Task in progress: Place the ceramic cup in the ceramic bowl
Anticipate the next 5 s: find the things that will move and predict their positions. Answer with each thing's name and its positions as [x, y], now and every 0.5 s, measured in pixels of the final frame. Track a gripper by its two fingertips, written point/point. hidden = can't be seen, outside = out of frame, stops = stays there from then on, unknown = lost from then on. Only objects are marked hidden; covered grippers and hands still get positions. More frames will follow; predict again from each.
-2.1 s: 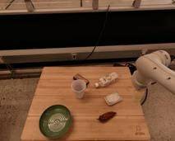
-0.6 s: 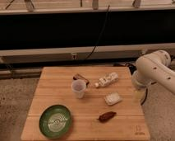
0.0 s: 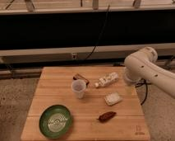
robot's right gripper: [127, 95]/[121, 76] [122, 93]/[115, 74] [119, 90]/[111, 72] [112, 88]/[104, 71] [107, 87]/[97, 71] [104, 87]/[92, 71] [100, 88]/[87, 73] [95, 90]/[81, 77] [92, 93]/[78, 81] [90, 95]/[75, 84] [89, 96]/[74, 86]

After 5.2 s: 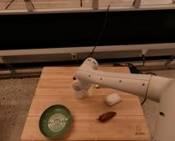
translucent white cup: [79, 89] [79, 88] [78, 88] [78, 87] [78, 87] [77, 86] [77, 85] [74, 86] [71, 87] [68, 89] [62, 96]
robot's right gripper: [89, 96]/[74, 86] [89, 96]/[74, 86] [89, 96]/[74, 86] [89, 95]/[74, 86] [88, 95]/[74, 85] [87, 94]/[75, 86] [82, 92]/[78, 89] [79, 89]/[78, 88] [78, 89]/[76, 88] [76, 94]/[74, 93] [71, 101]/[69, 100]

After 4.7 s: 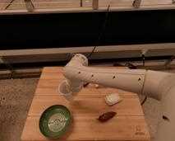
translucent white cup: [66, 91] [59, 100] [54, 106] [54, 106] [53, 107] [53, 108] [52, 108] [52, 108] stops
robot's right gripper: [74, 96]/[72, 95] [68, 105]/[66, 104] [63, 109]/[61, 109] [63, 110]/[61, 110] [63, 111]/[60, 110] [62, 111]/[60, 111] [62, 111]/[59, 111] [61, 112]/[59, 111] stops

